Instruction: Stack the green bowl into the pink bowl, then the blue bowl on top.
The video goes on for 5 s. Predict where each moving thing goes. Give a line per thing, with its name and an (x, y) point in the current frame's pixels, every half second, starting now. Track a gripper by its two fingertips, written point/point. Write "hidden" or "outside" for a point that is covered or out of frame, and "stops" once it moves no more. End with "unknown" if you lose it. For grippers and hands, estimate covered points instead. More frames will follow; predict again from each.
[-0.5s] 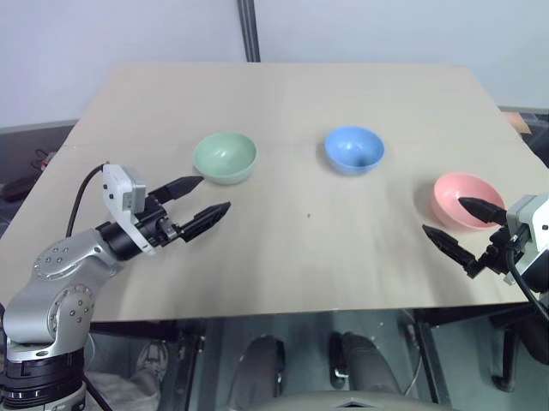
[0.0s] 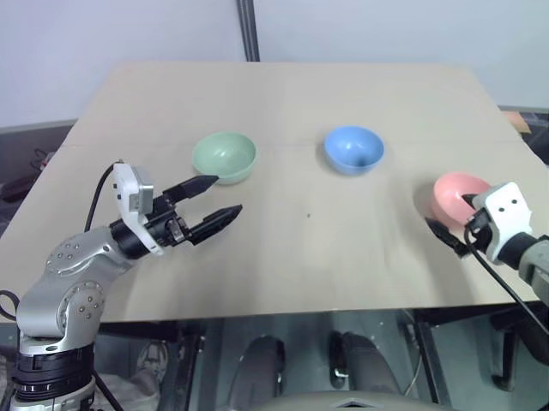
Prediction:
pink bowl: (468, 202) (412, 204) (356, 205) (329, 202) (329, 202) (329, 202) (328, 202) (322, 200) stops
green bowl: (225, 158) (225, 158) (225, 158) (225, 155) (227, 150) (258, 158) (325, 186) (323, 197) stops
blue bowl: (354, 150) (354, 150) (354, 150) (354, 150) (354, 150) (354, 150) (352, 150) (346, 148) (349, 143) (352, 123) (338, 159)
left gripper: (219, 177)/(243, 205) (216, 176)/(242, 203) (213, 175)/(242, 200) (219, 172)/(245, 195) (232, 163)/(248, 178) (269, 171)/(278, 184) (328, 187)/(328, 209) (288, 156)/(302, 191) (235, 173)/(253, 206) (238, 167)/(258, 197) (243, 162)/(263, 190)
right gripper: (425, 218)/(461, 196) (377, 224)/(400, 209) (329, 231)/(340, 221) (306, 223)/(317, 208) (306, 208)/(329, 181) (322, 204)/(354, 172) (370, 217)/(406, 189) (378, 197)/(401, 165) (356, 166)/(353, 148) (348, 160)/(351, 147) (331, 200)/(335, 190)

